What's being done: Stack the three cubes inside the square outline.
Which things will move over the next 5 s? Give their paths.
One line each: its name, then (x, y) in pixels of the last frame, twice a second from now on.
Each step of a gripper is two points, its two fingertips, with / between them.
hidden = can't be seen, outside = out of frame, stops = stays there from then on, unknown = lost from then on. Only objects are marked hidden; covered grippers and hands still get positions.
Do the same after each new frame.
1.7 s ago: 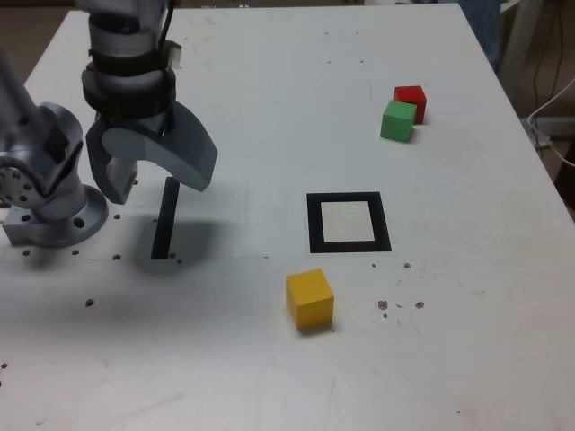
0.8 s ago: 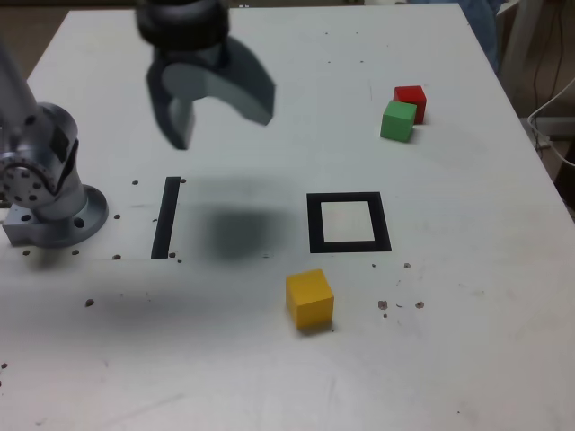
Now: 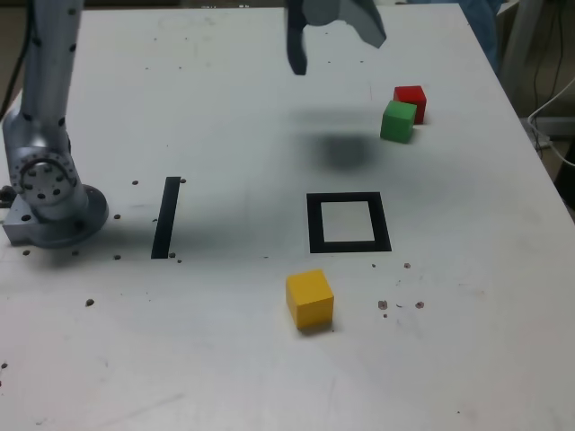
red cube: (410, 104) (410, 104) (410, 104) (410, 104) (410, 104) (410, 104) (410, 104) (407, 104) (383, 100) (359, 97) (346, 132)
gripper: (377, 67)/(306, 65) (427, 51)/(361, 51) (444, 78)/(382, 76) (449, 97)/(390, 95) (444, 102)/(390, 100) (436, 111)/(390, 109) (426, 109)/(395, 108) (411, 108)/(395, 107) (405, 65)/(387, 65) (361, 74)/(341, 73) (352, 142)/(332, 143)

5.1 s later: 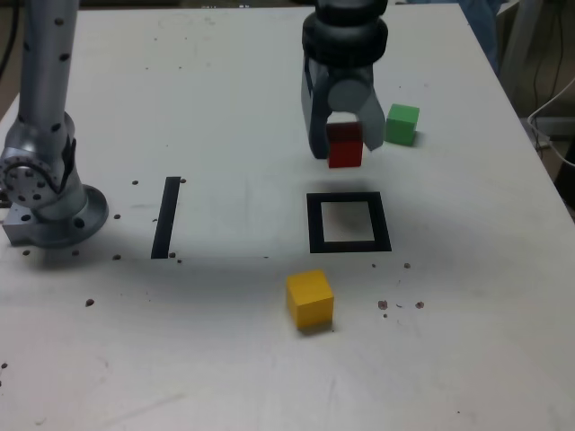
red cube: (345, 145) (345, 171) (341, 191) (344, 200) (346, 207) stops
gripper: (351, 151)/(330, 152) (352, 174)/(331, 173) (350, 195)/(329, 194) (356, 203)/(334, 203) (378, 209)/(330, 208) (403, 205)/(327, 204) (399, 198)/(323, 197) (390, 181)/(312, 180) (385, 137)/(307, 135) (359, 143)/(274, 140) (345, 200)/(257, 193)

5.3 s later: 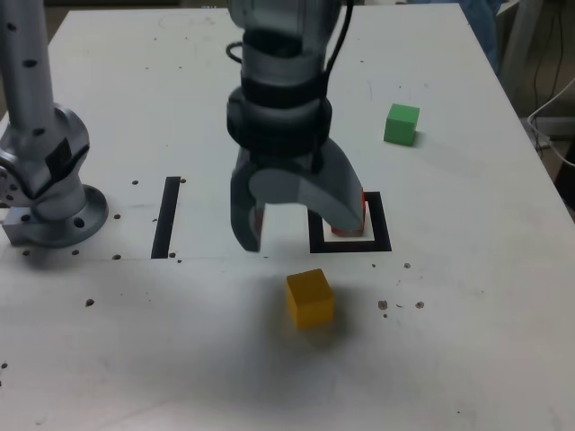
yellow cube: (310, 298) (310, 298) (310, 298) (310, 293) (302, 256) (295, 220) (313, 207) (331, 195) (349, 182) stops
gripper: (349, 244)/(262, 234) (352, 306)/(266, 299) (352, 309)/(286, 306) (334, 302)/(284, 300) (296, 296)/(273, 294) (302, 225)/(282, 223) (334, 164)/(316, 162) (351, 183)/(333, 182) (355, 187)/(335, 186) (358, 186)/(334, 185) (378, 189)/(330, 185)

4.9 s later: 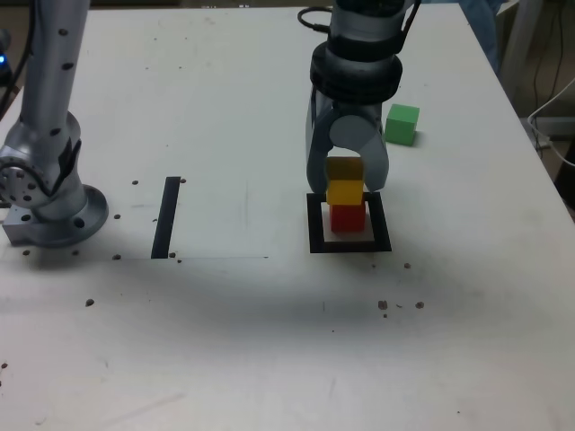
green cube: (402, 125) (402, 125) (402, 125) (402, 125) (402, 125) (402, 125) (399, 124) (394, 123) (389, 116) (364, 70) (343, 111)
gripper: (373, 188)/(329, 185) (408, 188)/(328, 181) (395, 178)/(315, 170) (418, 126)/(337, 121) (428, 106)/(356, 94) (433, 139)/(371, 121) (429, 139)/(379, 126) (397, 128)/(380, 124) (388, 115)/(381, 113) (365, 72)/(356, 70) (343, 115)/(333, 114)

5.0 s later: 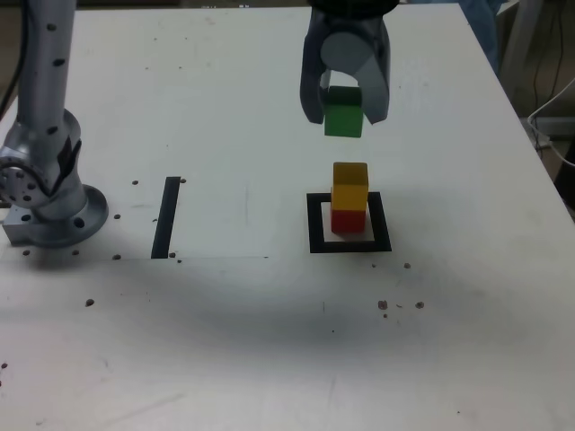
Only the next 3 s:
green cube: (343, 111) (350, 133) (346, 151) (347, 158) stops
gripper: (343, 115)/(333, 114) (349, 137)/(338, 136) (344, 157)/(334, 156) (353, 160)/(335, 159) (377, 166)/(334, 163) (408, 165)/(325, 160) (400, 144)/(314, 141)

